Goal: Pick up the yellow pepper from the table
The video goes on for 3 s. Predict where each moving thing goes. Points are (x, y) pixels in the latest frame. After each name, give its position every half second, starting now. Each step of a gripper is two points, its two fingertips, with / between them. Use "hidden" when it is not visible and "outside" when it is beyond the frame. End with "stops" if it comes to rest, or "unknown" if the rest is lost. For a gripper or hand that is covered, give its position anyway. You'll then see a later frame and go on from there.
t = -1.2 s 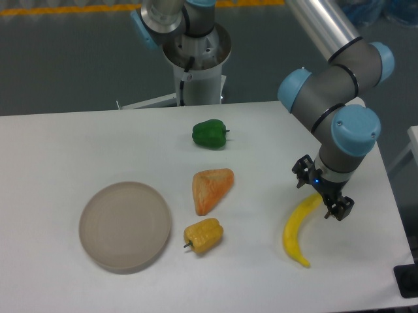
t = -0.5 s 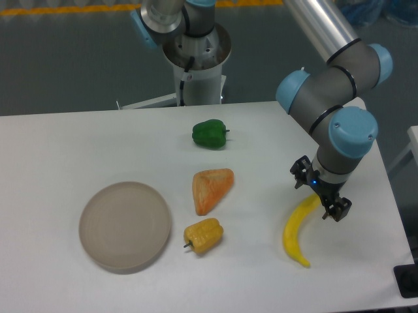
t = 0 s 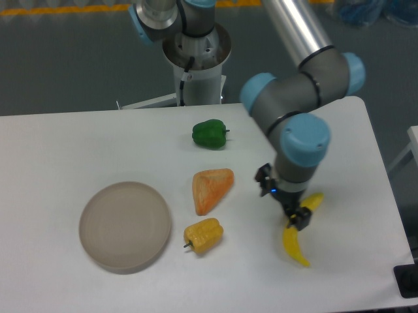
yellow bell pepper: (203, 236) (203, 236) (203, 236) (205, 236) (207, 236) (247, 208) (287, 201)
gripper: (289, 224)/(264, 195) (238, 232)/(213, 205) (221, 248)/(195, 223) (214, 245)/(190, 220) (210, 238)/(207, 235) (250, 206)/(247, 204) (297, 196)/(295, 194)

